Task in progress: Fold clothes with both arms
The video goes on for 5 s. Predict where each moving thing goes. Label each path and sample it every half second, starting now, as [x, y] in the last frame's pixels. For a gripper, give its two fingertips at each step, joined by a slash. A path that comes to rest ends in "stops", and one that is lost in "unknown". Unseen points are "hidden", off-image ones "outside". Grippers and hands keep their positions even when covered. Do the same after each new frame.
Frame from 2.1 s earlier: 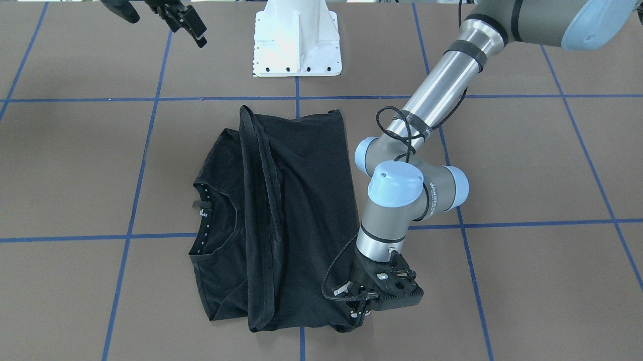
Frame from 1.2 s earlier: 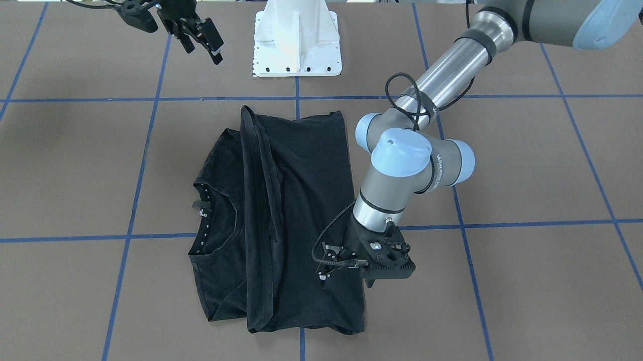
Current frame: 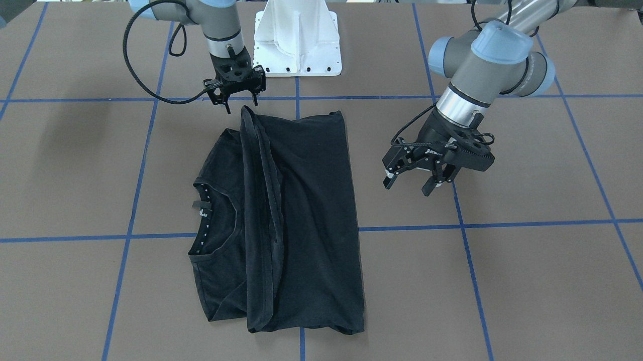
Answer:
black T-shirt: [281, 222] [281, 222] [281, 222] [281, 222] [279, 218] [274, 211] [271, 207] stops
robot's right gripper: [254, 105]/[229, 112] [258, 116]/[238, 123] [256, 120]/[239, 125] [246, 122]/[245, 123] [235, 119]/[235, 119] [225, 101]/[225, 101] [229, 104]/[213, 105] [256, 104]/[223, 107] [261, 110]/[239, 112] [256, 110]/[244, 111] [254, 112]/[243, 113]

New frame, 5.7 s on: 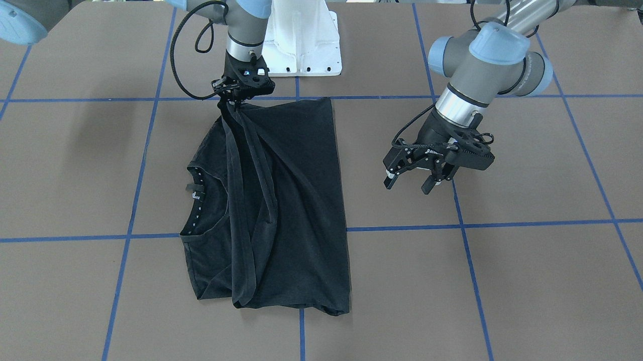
black T-shirt: [271, 206] [266, 202] [263, 200] [261, 198] stops
robot's left gripper: [422, 193]/[387, 188] [421, 193]/[386, 187] [421, 193]/[386, 187] [421, 193]/[386, 188] [421, 193]/[386, 187] [421, 193]/[386, 187] [421, 193]/[386, 187] [421, 193]/[387, 188] [396, 178]/[365, 175] [346, 124]/[323, 120] [329, 99]/[310, 98]
robot's right gripper: [236, 110]/[236, 110] [217, 104]/[216, 104] [230, 107]/[205, 103] [230, 122]/[205, 108] [216, 131]/[199, 116] [221, 127]/[205, 112] [220, 126]/[208, 116] [215, 121]/[214, 120] [214, 112]/[214, 111] stops

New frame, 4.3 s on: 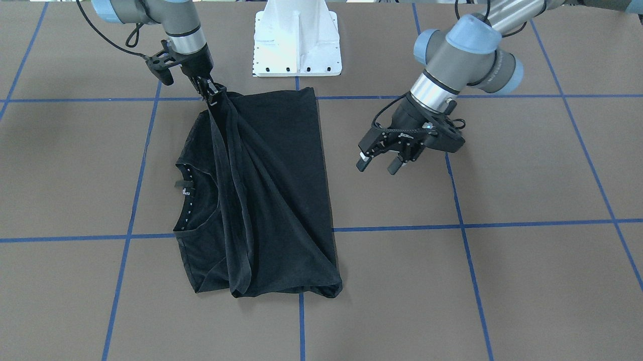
black T-shirt: [260, 195] [260, 195] [260, 195] [260, 195] [260, 195] [259, 197] [259, 204] [259, 218] [258, 232] [258, 240] [258, 240]
robot's left gripper: [362, 148]/[336, 143] [336, 106]/[315, 105] [322, 97]/[304, 97] [315, 100]/[303, 100] [305, 93]/[305, 93] [307, 98]/[307, 98] [319, 153]/[318, 153] [328, 241]/[327, 241] [357, 288]/[334, 294] [387, 256]/[353, 257] [482, 208]/[443, 197]
robot's right gripper: [214, 110]/[214, 110] [215, 109]/[214, 108] [216, 109]/[215, 108] [216, 109]/[215, 108] [216, 107]/[216, 106] [204, 111]/[203, 111] [201, 159]/[200, 158] [199, 234]/[198, 233] [216, 307]/[198, 289] [191, 300]/[162, 273] [99, 244]/[64, 227]

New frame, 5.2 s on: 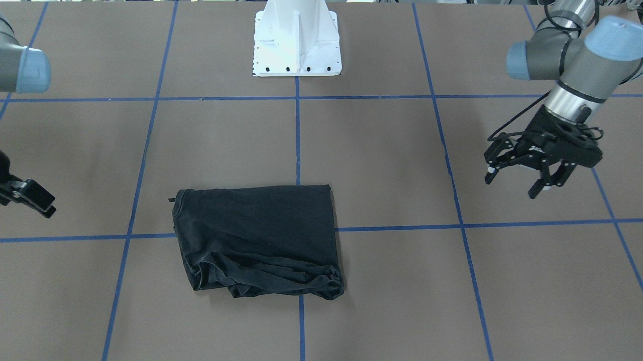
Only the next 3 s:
robot's left gripper: [530, 198]/[489, 184] outside/[598, 160] outside/[619, 134] outside/[626, 137] outside/[628, 136] outside/[626, 128] outside/[630, 125]
robot's right gripper: [53, 215]/[13, 203] outside outside outside outside outside outside

